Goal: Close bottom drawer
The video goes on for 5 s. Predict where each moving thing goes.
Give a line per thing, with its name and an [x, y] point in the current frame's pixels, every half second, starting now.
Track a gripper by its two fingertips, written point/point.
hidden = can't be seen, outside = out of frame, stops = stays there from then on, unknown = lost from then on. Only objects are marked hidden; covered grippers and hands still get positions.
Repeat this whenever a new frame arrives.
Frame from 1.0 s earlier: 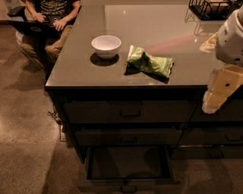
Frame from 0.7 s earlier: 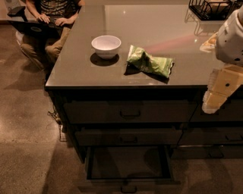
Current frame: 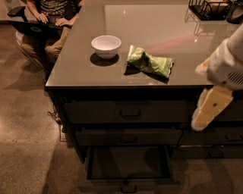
robot gripper with yellow fingers: [196, 128]/[197, 71] [185, 148]/[189, 93] [174, 167]/[181, 116] [162, 183]/[173, 138] [150, 192]/[164, 159] [148, 192]/[161, 168] [146, 192]/[158, 174] [144, 192]/[156, 177] [146, 192]/[156, 182] [147, 192]/[155, 182] [147, 191]/[153, 180]

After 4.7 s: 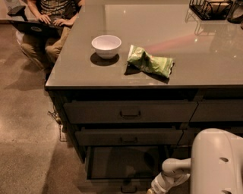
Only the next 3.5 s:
dark gray drawer with black handle: [128, 168] [128, 161] [128, 159] [127, 157] [127, 152] [127, 148] [127, 145] [127, 144]
robot gripper with yellow fingers: [148, 192]/[154, 182] [147, 190]/[152, 178] [148, 187]/[153, 176] [151, 183]/[155, 174] [154, 177]/[158, 169] [152, 168]/[158, 161] [152, 165]/[157, 158] [151, 163]/[156, 157]

